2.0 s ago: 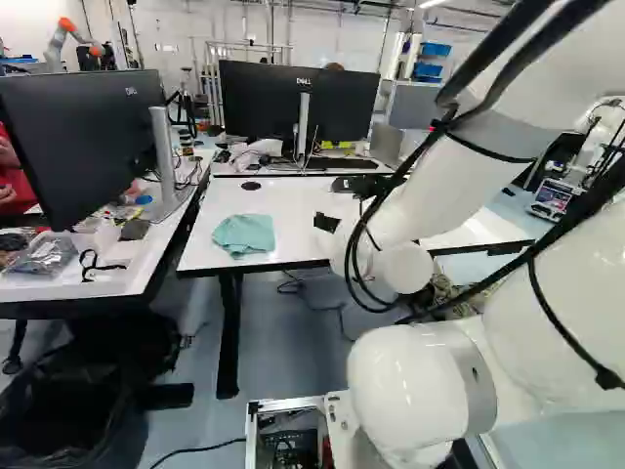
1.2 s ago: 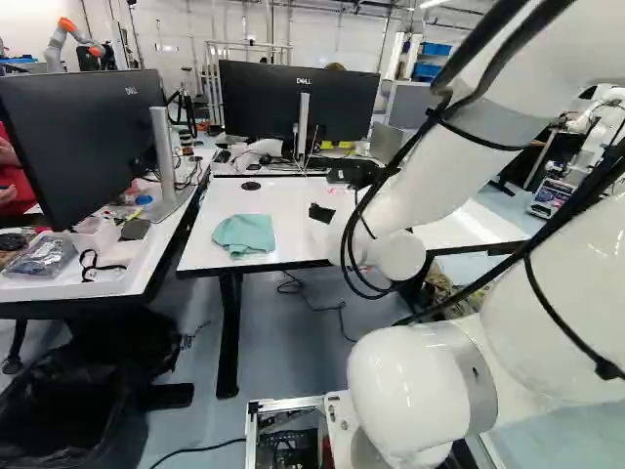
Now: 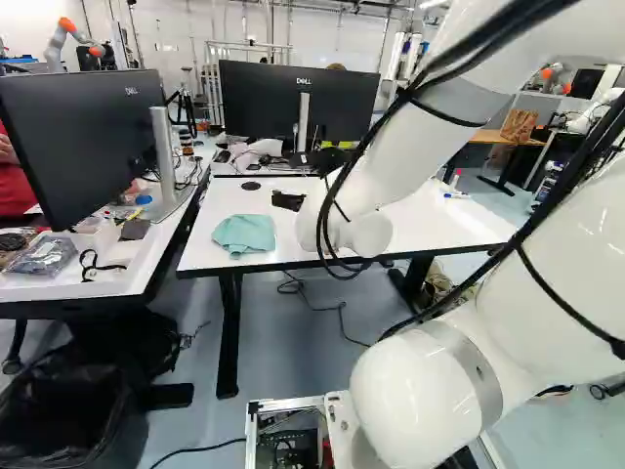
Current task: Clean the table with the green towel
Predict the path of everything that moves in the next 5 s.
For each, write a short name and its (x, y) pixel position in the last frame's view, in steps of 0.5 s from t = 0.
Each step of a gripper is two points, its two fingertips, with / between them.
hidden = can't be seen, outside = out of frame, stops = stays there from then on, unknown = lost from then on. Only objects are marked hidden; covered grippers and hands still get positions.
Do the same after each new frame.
green towel: (244, 234) (244, 234) (244, 234) (244, 234) (244, 234) (244, 234) (243, 232) (244, 229) (251, 223) (265, 210) (280, 195)
robot's right gripper: (277, 193)/(319, 188) (260, 192)/(302, 186) (244, 195)/(285, 187) (228, 204)/(270, 194) (221, 220)/(262, 207) (226, 237)/(267, 222) (230, 236)/(262, 225) (241, 232)/(250, 229) (246, 225)/(254, 223) (262, 210)/(271, 208) (278, 194)/(287, 193)

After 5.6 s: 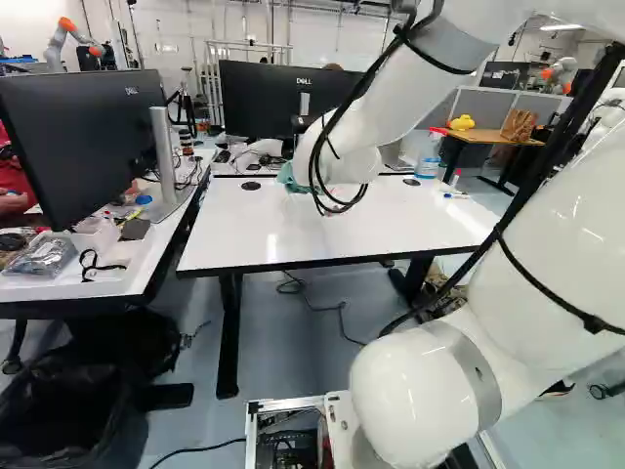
green towel: (299, 177) (309, 173) (320, 169) (329, 164) (333, 161) (334, 161) (334, 166) (334, 176) (334, 182) (334, 185) (334, 190)
robot's right gripper: (297, 177)/(305, 176) (311, 172)/(319, 172) (322, 169)/(329, 169) (328, 164)/(336, 164) (333, 160)/(340, 160) (334, 159)/(341, 159) (333, 165)/(340, 165) (332, 177)/(339, 177) (332, 182)/(338, 182) (332, 184)/(338, 185) (332, 188)/(339, 188)

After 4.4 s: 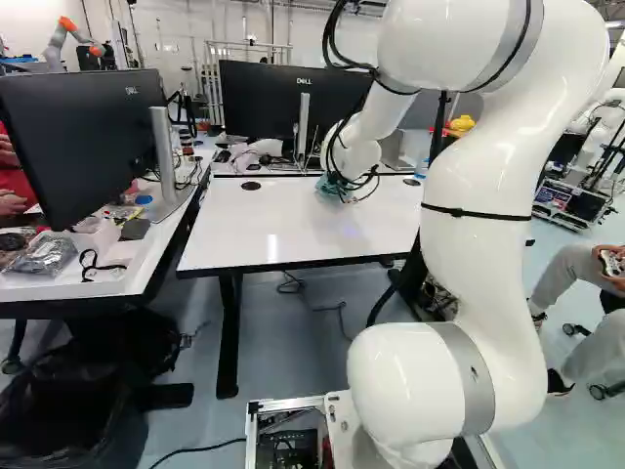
green towel: (334, 184) (334, 189) (334, 193) (335, 197) (340, 196) (345, 191) (350, 187) (348, 182) (338, 180) (329, 182) (322, 186)
robot's right gripper: (332, 184)/(338, 184) (332, 187)/(339, 187) (332, 193)/(339, 194) (332, 199)/(339, 200) (337, 197)/(344, 198) (343, 192)/(349, 193) (348, 187)/(354, 188) (345, 183)/(352, 183) (336, 181)/(342, 181) (326, 182)/(332, 183) (320, 186)/(327, 186)

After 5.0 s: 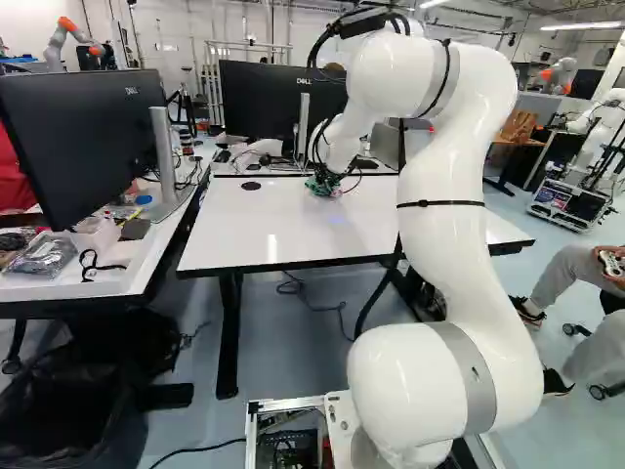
green towel: (322, 186) (327, 189) (333, 189) (339, 184) (339, 181) (332, 182) (326, 185) (327, 190) stops
robot's right gripper: (320, 186)/(327, 186) (323, 191)/(329, 192) (332, 190)/(339, 190) (338, 185)/(345, 186) (337, 181)/(343, 182) (328, 182)/(335, 182) (323, 186)/(329, 186) (324, 191)/(331, 191) (325, 190)/(332, 190) (327, 186)/(334, 186) (328, 192)/(335, 192)

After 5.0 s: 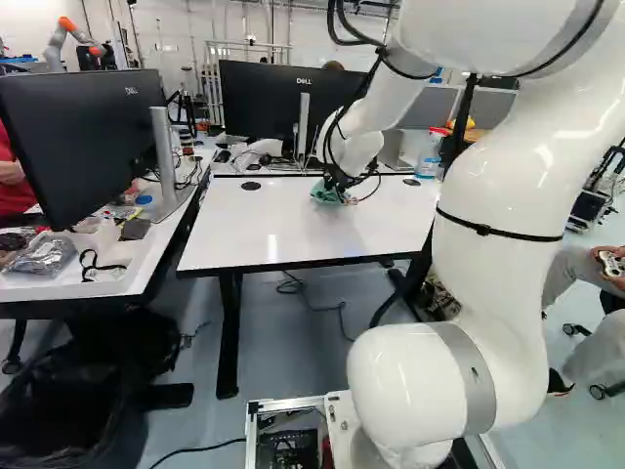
green towel: (330, 193) (332, 196) (334, 196) (341, 183) (352, 175) (364, 174) (377, 173) (389, 173) (399, 180) (399, 190) (398, 196)
robot's right gripper: (328, 192)/(335, 192) (331, 198)/(338, 198) (331, 197)/(338, 197) (339, 184)/(347, 184) (350, 174)/(358, 175) (362, 173)/(369, 174) (374, 173)/(381, 174) (386, 173)/(393, 174) (397, 179)/(404, 181) (398, 188)/(405, 190) (396, 195)/(403, 197)

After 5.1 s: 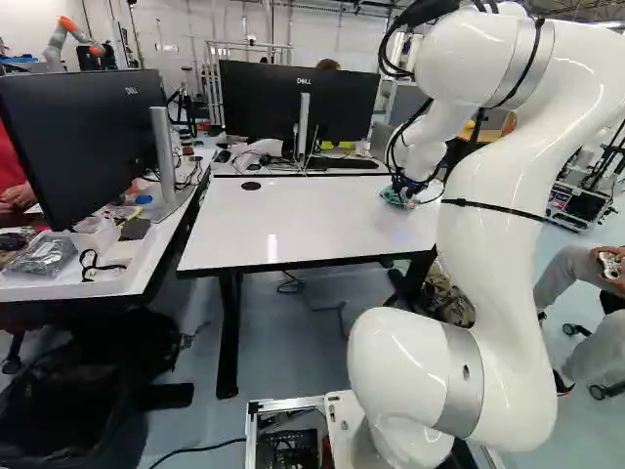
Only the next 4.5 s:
green towel: (397, 196) (397, 197) (400, 199) (405, 198) (408, 194) (402, 194) (393, 194) (395, 198) (405, 198) (410, 194)

